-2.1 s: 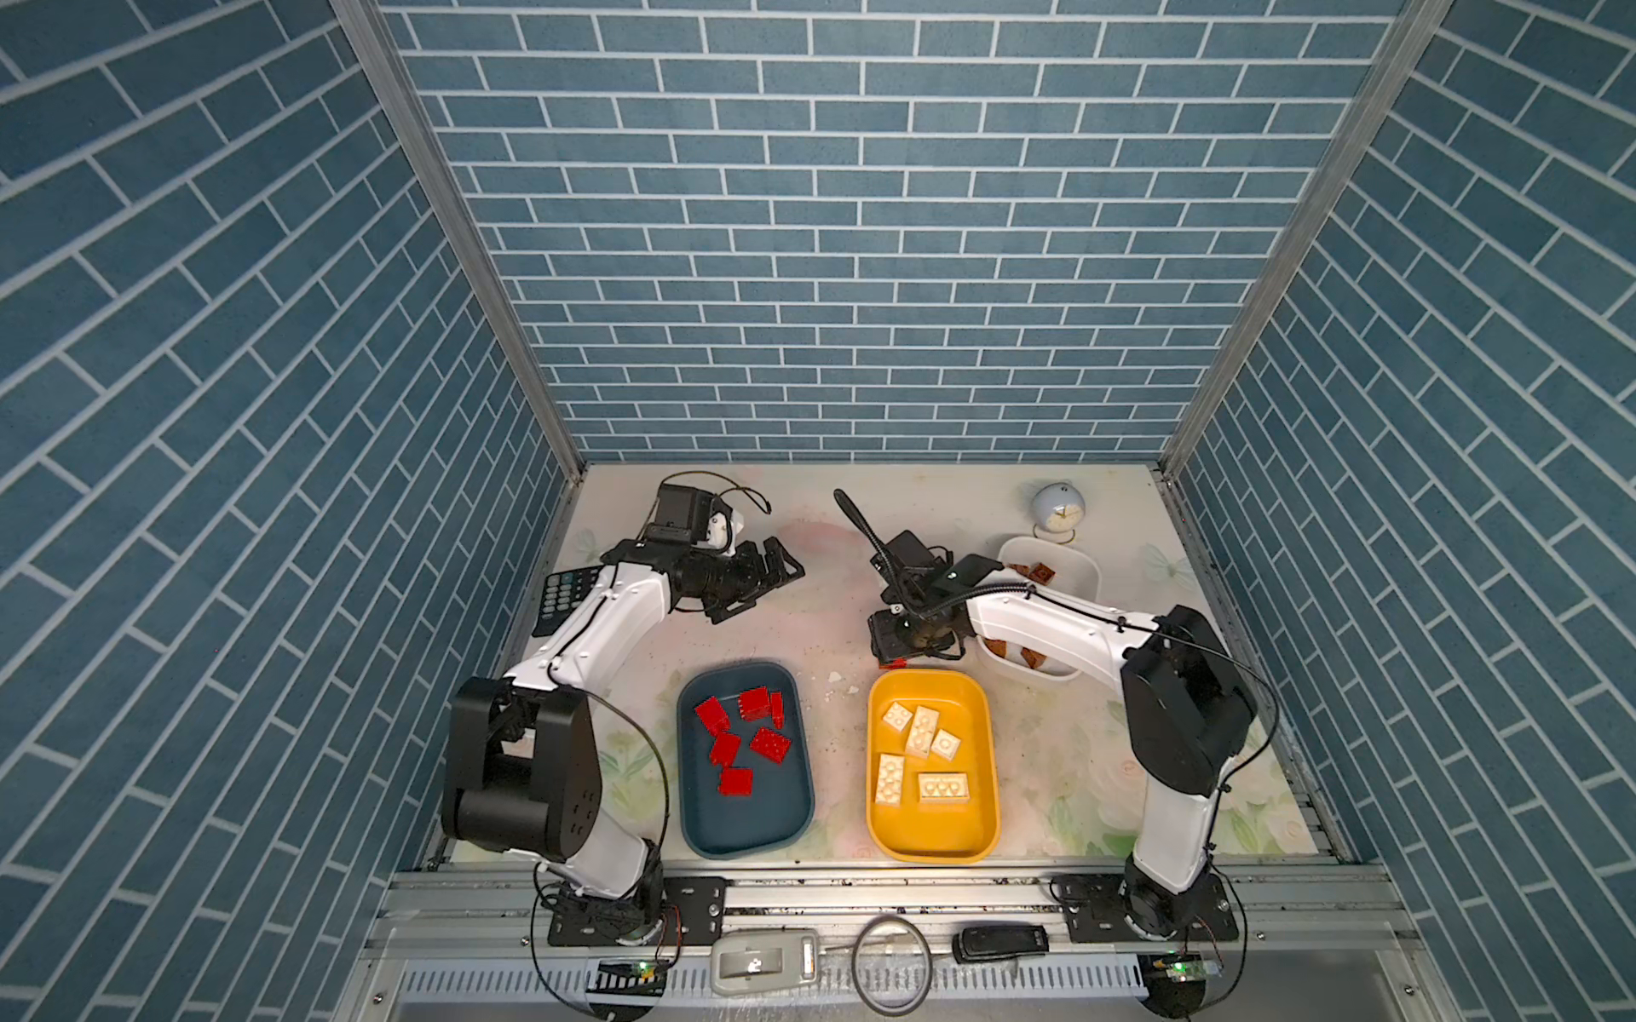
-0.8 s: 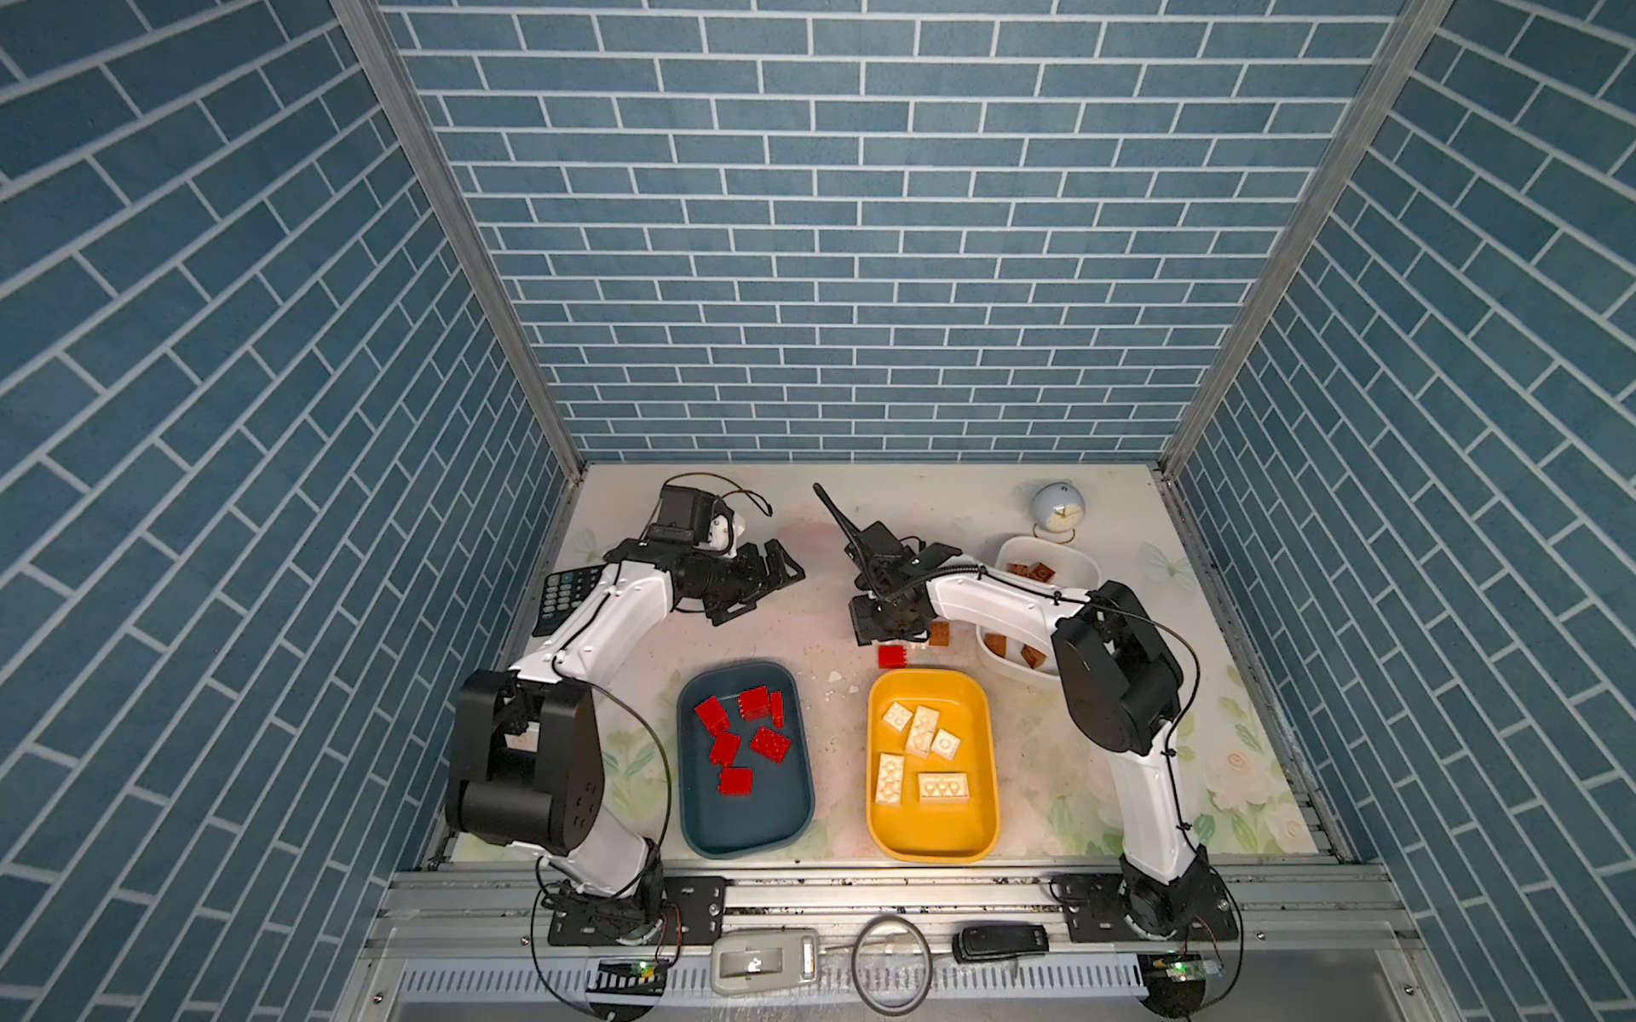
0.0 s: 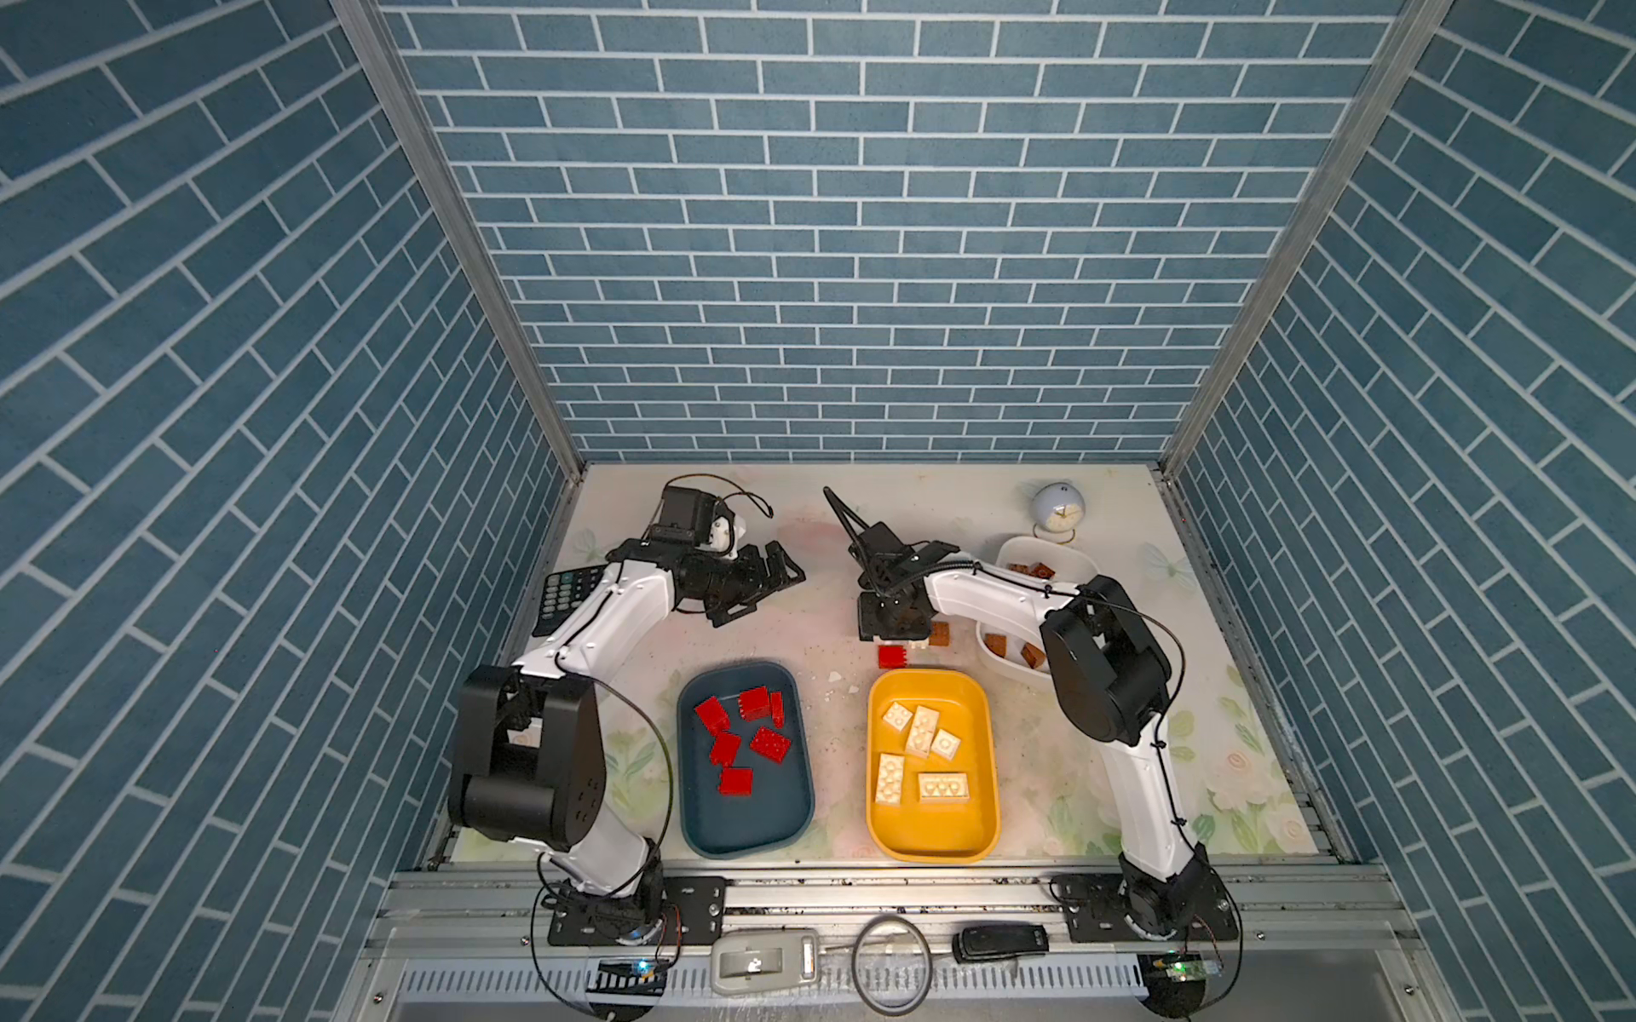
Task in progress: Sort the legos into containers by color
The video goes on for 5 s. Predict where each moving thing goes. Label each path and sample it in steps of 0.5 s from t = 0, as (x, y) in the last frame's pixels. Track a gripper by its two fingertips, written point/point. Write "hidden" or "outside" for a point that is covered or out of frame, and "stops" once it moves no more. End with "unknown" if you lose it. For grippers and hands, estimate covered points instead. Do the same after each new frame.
small white lego brick: hidden (882, 636) hidden hidden hidden hidden (948, 708) stops
robot's right gripper: (864, 631)/(898, 631) (869, 622)/(892, 618) (872, 630)/(894, 626) (880, 630)/(898, 627) (913, 645)/(931, 638) (935, 694)/(965, 680) (906, 630)/(938, 626) (894, 645)/(925, 643) (907, 638)/(938, 635) (904, 636)/(929, 633) (917, 632)/(935, 628)

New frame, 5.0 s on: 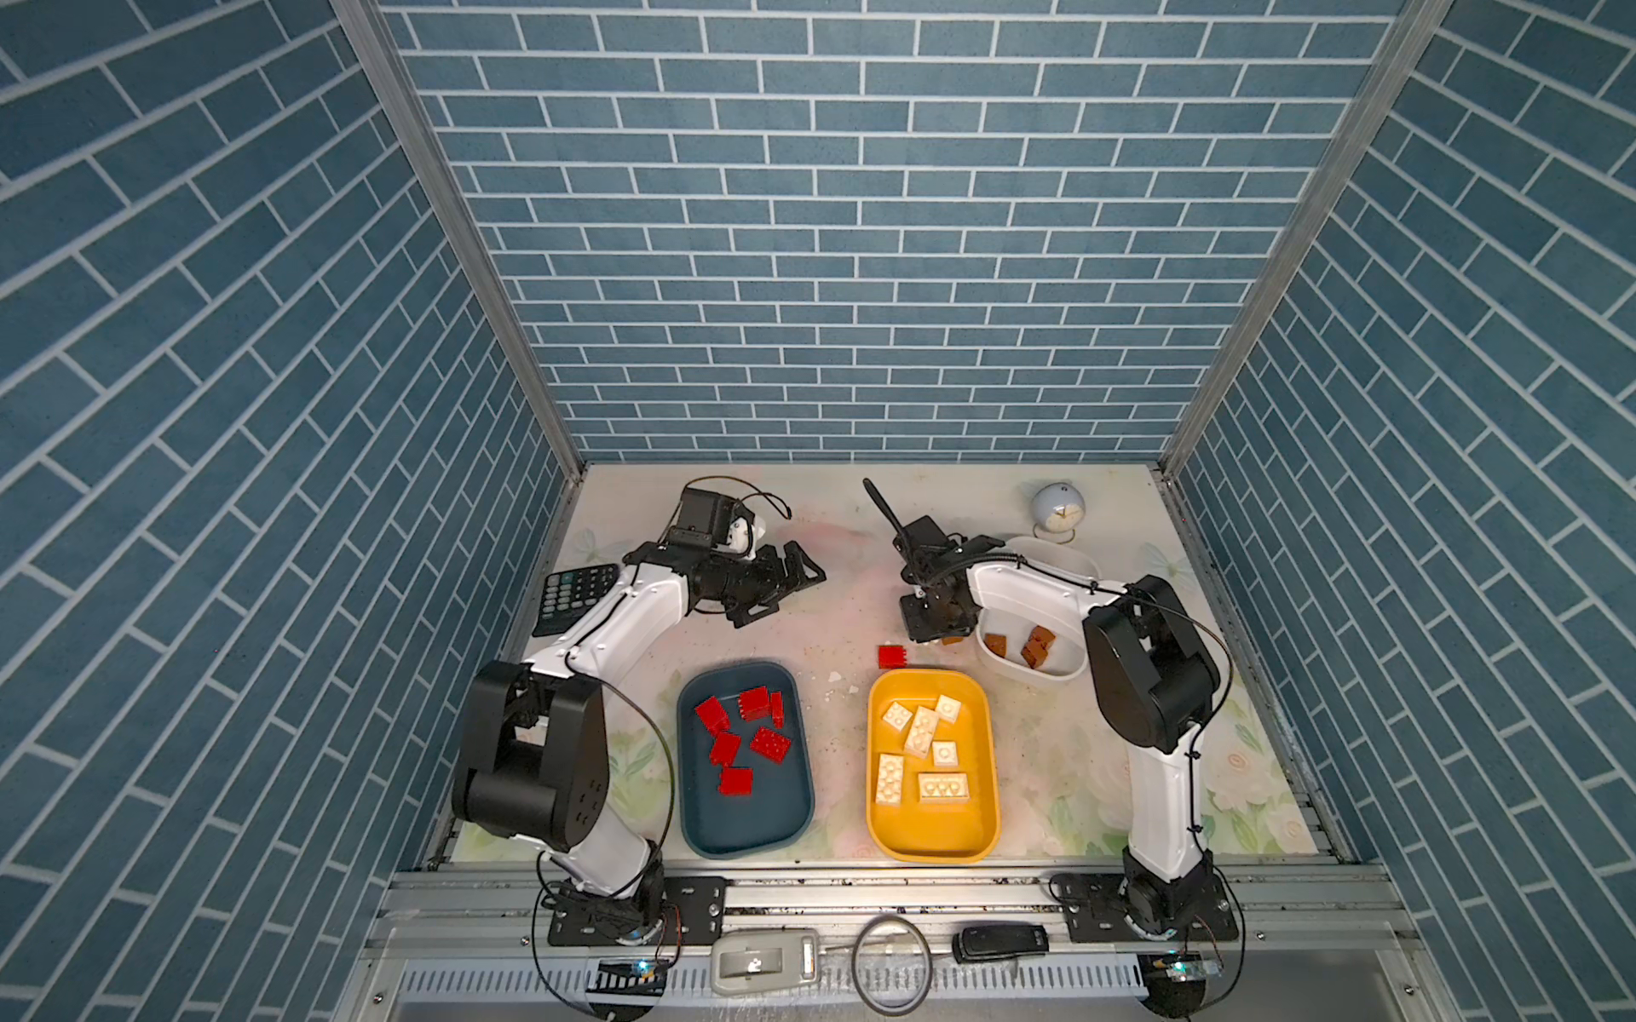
brown lego brick: (951, 636) hidden hidden (951, 636) (954, 632) (951, 629) (946, 629) hidden hidden hidden (1061, 593)
robot's left gripper: (781, 605)/(825, 577) (781, 603)/(825, 575) (781, 604)/(825, 576) (781, 604)/(825, 575) (784, 601)/(827, 573) (784, 600)/(827, 571) (784, 599)/(827, 571) (784, 601)/(827, 573) (786, 605)/(829, 576) (783, 592)/(826, 565) (697, 571)/(752, 558)
robot's right gripper: (917, 632)/(935, 627) (943, 672)/(961, 666) (938, 688)/(971, 677) (926, 631)/(958, 623) (924, 624)/(955, 615) (901, 629)/(931, 623) (916, 617)/(948, 606) (922, 644)/(950, 629) (931, 628)/(947, 619) (1029, 599)/(1054, 595) (1052, 591)/(1097, 595)

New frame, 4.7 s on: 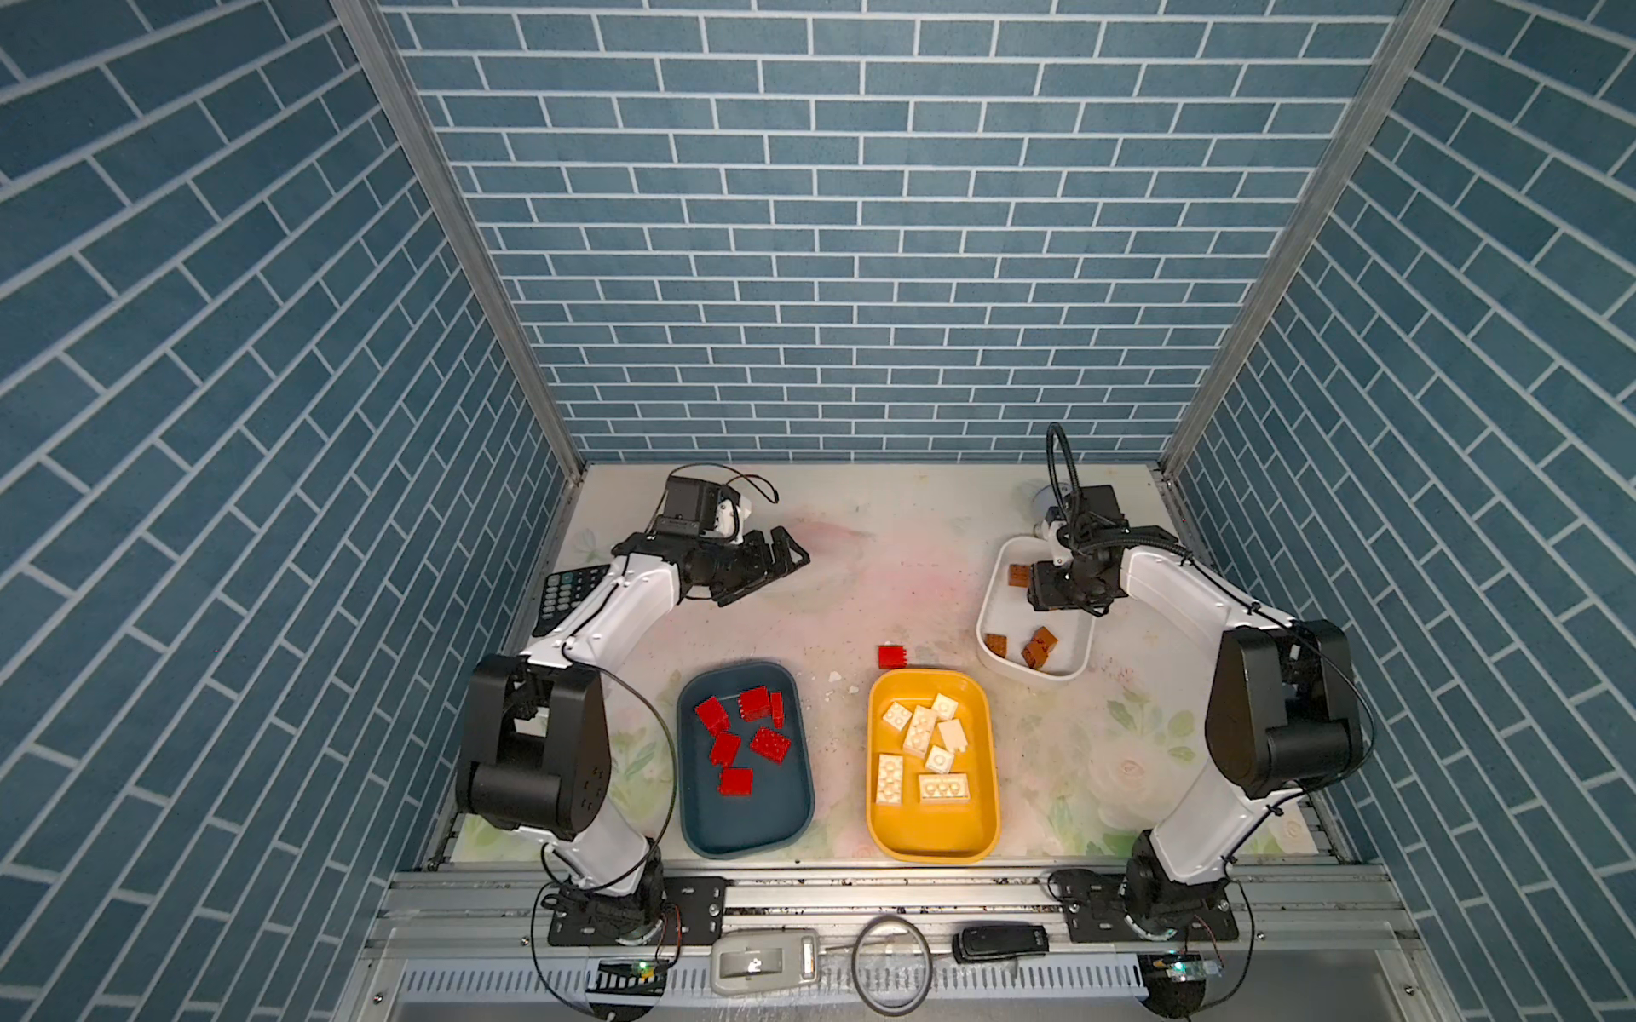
red lego brick: (892, 657) (892, 657) (892, 657) (892, 657) (892, 657) hidden hidden hidden (818, 646) (750, 713) (726, 746)
robot's left gripper: (761, 582)/(807, 558) (657, 590)/(717, 582) (626, 584)/(689, 580) (635, 574)/(698, 571) (665, 578)/(724, 572) (674, 579)/(731, 572) stops
robot's right gripper: (1029, 597)/(1065, 596) (1084, 600)/(1137, 610) (1104, 605)/(1164, 618) (1051, 570)/(1111, 567) (925, 628)/(976, 628) (876, 655)/(925, 653) (882, 660)/(914, 655) (879, 648)/(905, 643) (828, 637)/(852, 628) (737, 718)/(765, 696) (890, 641)/(927, 628)

